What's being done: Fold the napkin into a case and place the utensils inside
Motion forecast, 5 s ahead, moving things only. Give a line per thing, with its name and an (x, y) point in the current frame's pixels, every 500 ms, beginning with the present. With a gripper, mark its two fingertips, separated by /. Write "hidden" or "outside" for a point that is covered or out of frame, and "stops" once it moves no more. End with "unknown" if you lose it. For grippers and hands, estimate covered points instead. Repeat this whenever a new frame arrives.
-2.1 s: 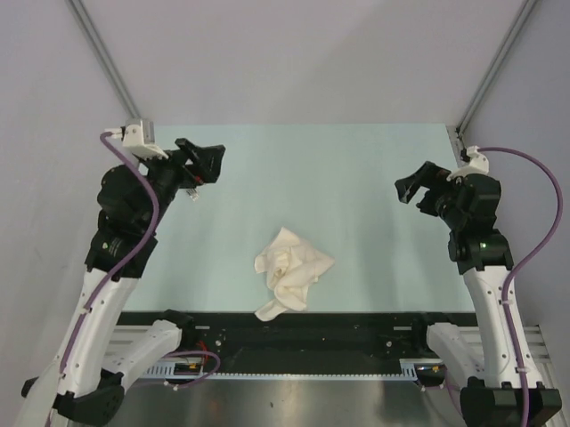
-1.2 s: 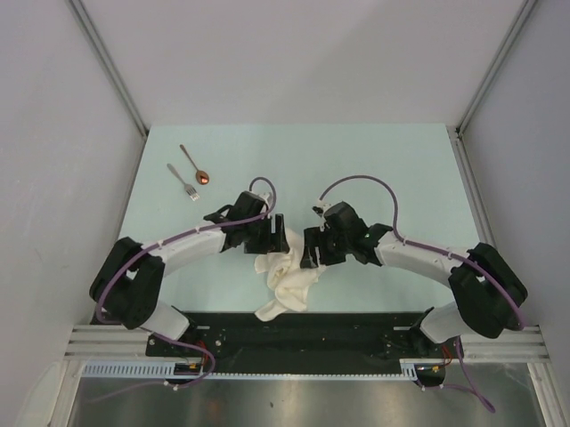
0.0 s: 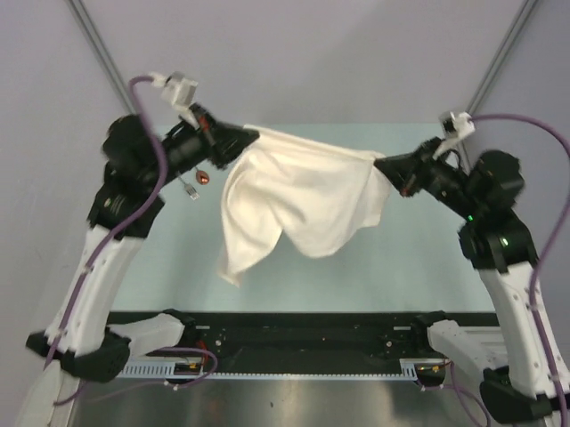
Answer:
white cloth napkin: (296, 194) (307, 194) (313, 194) (313, 194) (313, 194) (312, 187) (312, 178) (310, 202) (306, 242) stops
robot's left gripper: (259, 130)/(259, 130) (240, 194)/(266, 193) (232, 224)/(253, 216) (244, 225)/(266, 215) (242, 219)/(260, 208) (239, 182)/(239, 182) (197, 142)/(197, 142) (196, 171)/(196, 171) (224, 204)/(243, 200) (269, 261)/(275, 262) (284, 268)/(290, 269)
robot's right gripper: (376, 159)/(376, 159) (364, 201)/(392, 207) (388, 195)/(410, 207) (384, 161)/(406, 171) (380, 164)/(391, 167) (393, 154)/(393, 154) (466, 134)/(466, 134) (447, 177)/(447, 177) (405, 219)/(411, 224) (372, 217)/(396, 225) (351, 242)/(375, 248)

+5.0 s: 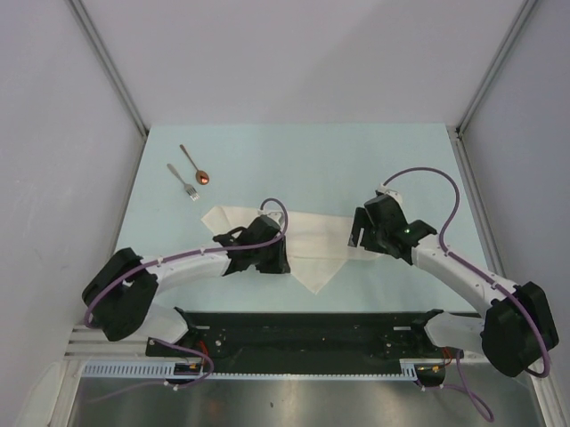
white cloth napkin: (306, 242) (306, 242) (306, 242) (306, 242) (306, 242) (307, 241) (308, 244) (308, 244) (320, 236) (348, 220) (302, 223)
robot's left gripper: (284, 269)/(289, 269) (284, 265)/(288, 264) (285, 260)/(289, 259) (286, 258)/(289, 258) (288, 256)/(288, 256) (287, 253)/(287, 253) (284, 258)/(289, 257) (289, 255)/(289, 255) (288, 254)/(288, 254) (270, 181)/(270, 181) (191, 167)/(191, 167)
robot's right gripper: (351, 240)/(375, 245) (348, 243)/(371, 248) (349, 244)/(373, 249) (350, 245)/(374, 250) (381, 236)/(404, 248) (403, 228)/(423, 244) (403, 228)/(423, 243) (409, 231)/(424, 244) (411, 229)/(411, 229) (455, 170)/(455, 170) (503, 176)/(503, 176)

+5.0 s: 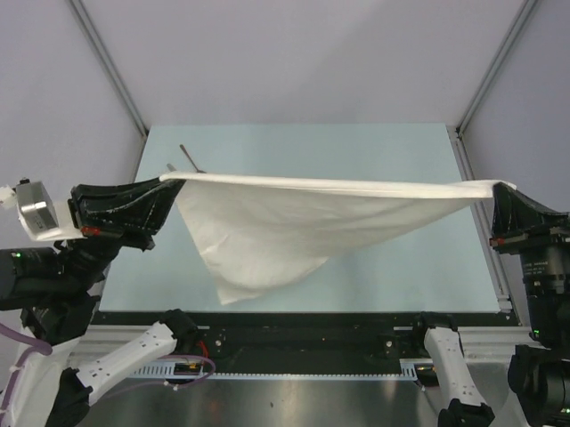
white cloth napkin: (298, 223) (344, 223) (329, 205) (329, 205) (329, 205) (329, 205) (329, 205) (329, 205) (329, 205) (329, 202) (320, 223)
robot's left gripper: (186, 170)/(186, 170) (251, 119)/(251, 119) (250, 123)/(266, 115) (243, 140)/(259, 129) (233, 236)/(253, 229) (232, 242)/(252, 235) (229, 252)/(254, 243) (232, 258)/(250, 251) (234, 251)/(249, 245) (242, 243)/(242, 243) (217, 189)/(217, 189)
robot's right gripper: (502, 178)/(502, 178) (448, 136)/(448, 136) (401, 121)/(413, 133) (399, 159)/(414, 173) (397, 249)/(414, 264) (398, 269)/(407, 277) (403, 270)/(403, 270) (403, 270)/(403, 270) (402, 270)/(402, 270) (402, 262)/(402, 262) (435, 216)/(435, 216)

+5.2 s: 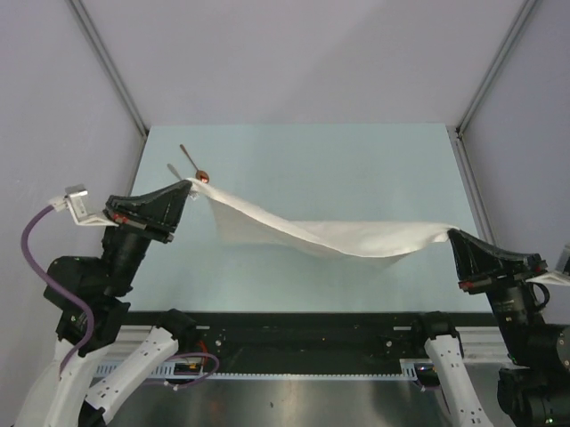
white cloth napkin: (316, 233) (311, 251) (311, 238) (308, 236) (306, 246) (305, 249) (305, 250) (305, 251) (303, 252) (301, 253) (300, 255)
robot's left gripper: (191, 178)/(191, 178) (231, 130)/(231, 130) (248, 148)/(248, 148) (242, 177)/(242, 177) (223, 230)/(223, 230) (217, 238)/(217, 238) (215, 249)/(215, 249) (214, 255)/(214, 255) (213, 257)/(213, 257) (210, 260)/(210, 260) (207, 268)/(207, 268)
robot's right gripper: (453, 225)/(453, 225) (425, 163)/(425, 163) (400, 169)/(400, 169) (388, 212)/(388, 212) (385, 269)/(385, 269) (384, 282)/(384, 282) (379, 293)/(379, 293) stops

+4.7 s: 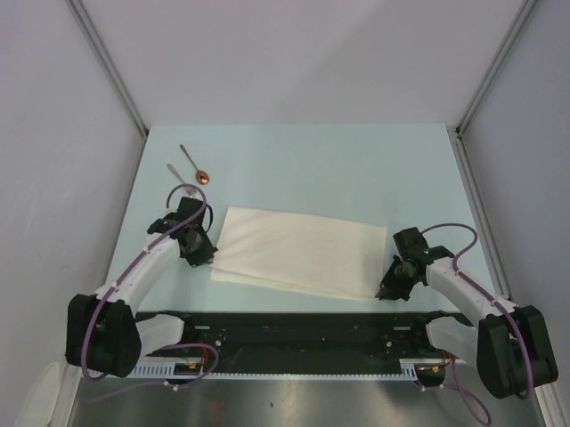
white cloth napkin: (301, 254) (299, 256) (299, 256) (301, 255) (308, 244) (318, 222) (315, 222) (288, 188) (340, 244) (382, 294) (385, 303)
robot's left gripper: (209, 261)/(209, 261) (208, 271)/(208, 271) (214, 259)/(214, 259) (228, 259)/(228, 259) (247, 242)/(247, 242) (246, 206)/(246, 206) (229, 217)/(229, 217) (178, 124)/(178, 124) (148, 111)/(148, 111) (242, 122)/(242, 122) (322, 261)/(331, 265)
robot's right gripper: (378, 297)/(378, 297) (378, 297)/(378, 297) (378, 292)/(378, 292) (376, 284)/(376, 284) (378, 259)/(378, 259) (392, 234)/(392, 234) (390, 230)/(390, 230) (422, 167)/(422, 167) (475, 192)/(475, 192) (412, 163)/(412, 163) (406, 161)/(406, 161)

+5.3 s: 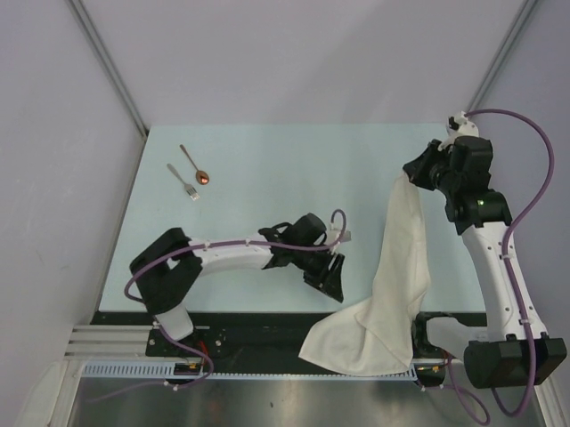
white cloth napkin: (385, 303) (385, 305) (386, 305) (385, 305) (373, 287) (354, 258) (351, 256) (350, 256) (350, 255) (343, 246) (337, 238)
robot's left gripper: (335, 296)/(343, 300) (353, 321)/(363, 323) (353, 317)/(369, 316) (363, 314)/(363, 314) (329, 260)/(329, 260) (266, 170)/(266, 170) (262, 187)/(263, 187) (262, 180)/(273, 182) (261, 183)/(270, 185) (265, 180)/(265, 180) (254, 129)/(254, 129)
robot's right gripper: (407, 166)/(407, 166) (411, 170)/(411, 170) (413, 177)/(413, 177) (412, 180)/(412, 180) (411, 179)/(411, 179) (408, 174)/(408, 174) (401, 176)/(401, 176) (398, 175)/(398, 175) (397, 174)/(397, 174) (398, 173)/(398, 173) (399, 144)/(399, 144)

